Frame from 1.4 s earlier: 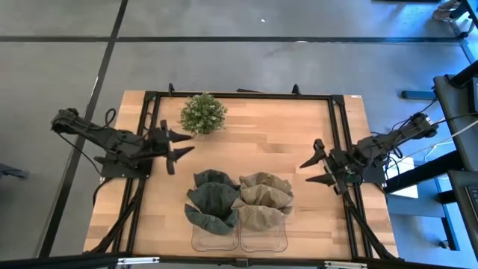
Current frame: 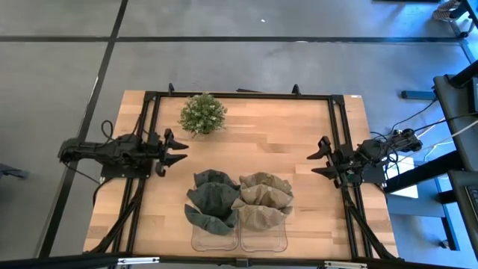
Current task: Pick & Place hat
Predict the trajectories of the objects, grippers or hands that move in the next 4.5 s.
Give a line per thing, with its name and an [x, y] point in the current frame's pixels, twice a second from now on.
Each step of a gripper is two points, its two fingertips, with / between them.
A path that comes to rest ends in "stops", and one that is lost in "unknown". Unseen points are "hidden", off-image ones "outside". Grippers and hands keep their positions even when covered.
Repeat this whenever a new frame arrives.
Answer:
robot's left gripper: [189, 149]/[187, 156] [190, 145]/[189, 153] [189, 139]/[189, 147] stops
robot's right gripper: [311, 170]/[307, 159] [308, 167]/[305, 156] [308, 167]/[305, 155] [302, 165]/[301, 154] stops

